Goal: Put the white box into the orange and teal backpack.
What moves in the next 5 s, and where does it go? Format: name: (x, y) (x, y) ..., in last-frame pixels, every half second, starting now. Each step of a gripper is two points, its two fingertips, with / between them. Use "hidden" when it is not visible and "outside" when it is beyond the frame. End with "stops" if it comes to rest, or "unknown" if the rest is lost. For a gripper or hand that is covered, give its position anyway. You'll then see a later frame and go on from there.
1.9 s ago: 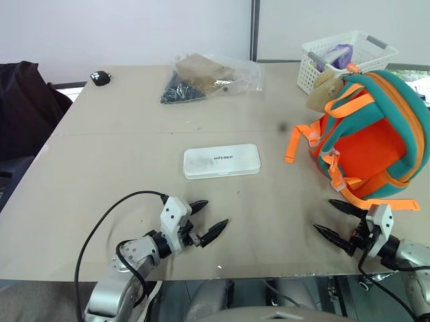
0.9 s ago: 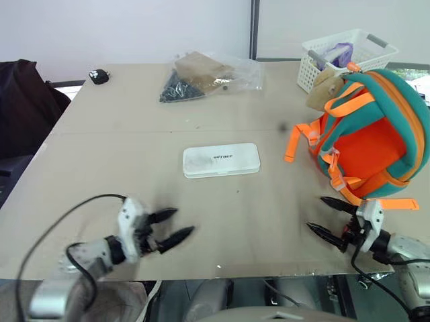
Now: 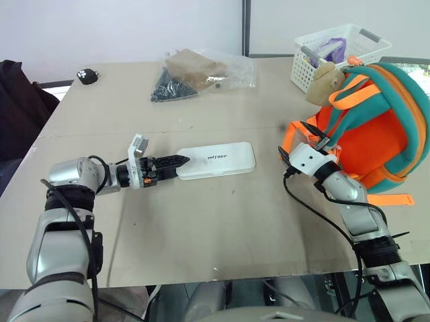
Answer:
white box: (216, 160) (212, 159) (214, 163) (205, 146) (198, 132) (196, 127) (189, 107) (180, 88) (171, 70) (201, 86) (247, 97)
orange and teal backpack: (372, 129) (368, 131) (366, 130) (365, 128) (364, 127) (364, 126) (311, 129) (300, 126) (302, 121) (303, 121) (306, 122)
beige plush keychain: (325, 85) (318, 88) (316, 88) (314, 87) (313, 87) (312, 86) (254, 121) (248, 122) (258, 111) (257, 111) (249, 108)
left gripper: (190, 159)/(184, 170) (198, 160)/(189, 169) (206, 162)/(200, 166) (199, 148)/(194, 152) (192, 135)/(189, 141) (190, 130)/(187, 136) (184, 113)/(181, 119) (175, 98)/(174, 105) (166, 84)/(165, 92) (195, 96)/(192, 104) (239, 110)/(235, 116)
right gripper: (279, 146)/(300, 121) (252, 155)/(261, 131) (255, 157)/(261, 135) (285, 140)/(309, 129) (310, 115)/(348, 118) (313, 104)/(340, 111) (296, 113)/(308, 116) (292, 106)/(301, 110) (293, 96)/(301, 101) stops

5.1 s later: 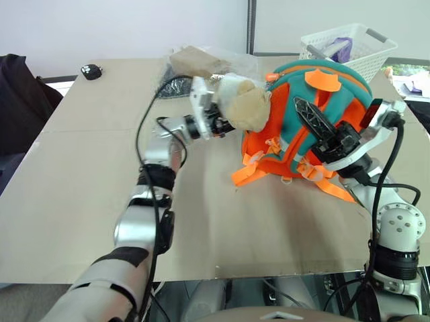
orange and teal backpack: (307, 122) (325, 128) (325, 126) (324, 125) (324, 127) (325, 128) (325, 129) (328, 129) (327, 129) (325, 129) (323, 131)
beige plush keychain: (247, 107) (259, 113) (276, 76) (267, 86) (270, 87) (271, 86) (270, 90) (268, 101) (266, 109) (267, 109) (256, 118)
left gripper: (249, 113)/(245, 119) (277, 121)/(273, 128) (226, 80)/(240, 87) (252, 94)/(269, 98) (266, 103)/(276, 106) (277, 109)/(279, 111) (267, 83)/(269, 84) (287, 113)/(289, 116) (241, 80)/(259, 95) (260, 97)/(277, 115) (256, 115)/(259, 120)
right gripper: (295, 97)/(302, 103) (298, 97)/(305, 102) (295, 98)/(302, 103) (291, 98)/(298, 103) (292, 106)/(299, 110) (292, 115)/(300, 118) (292, 116)/(299, 120) (293, 115)/(300, 119) (291, 116)/(298, 119) stops

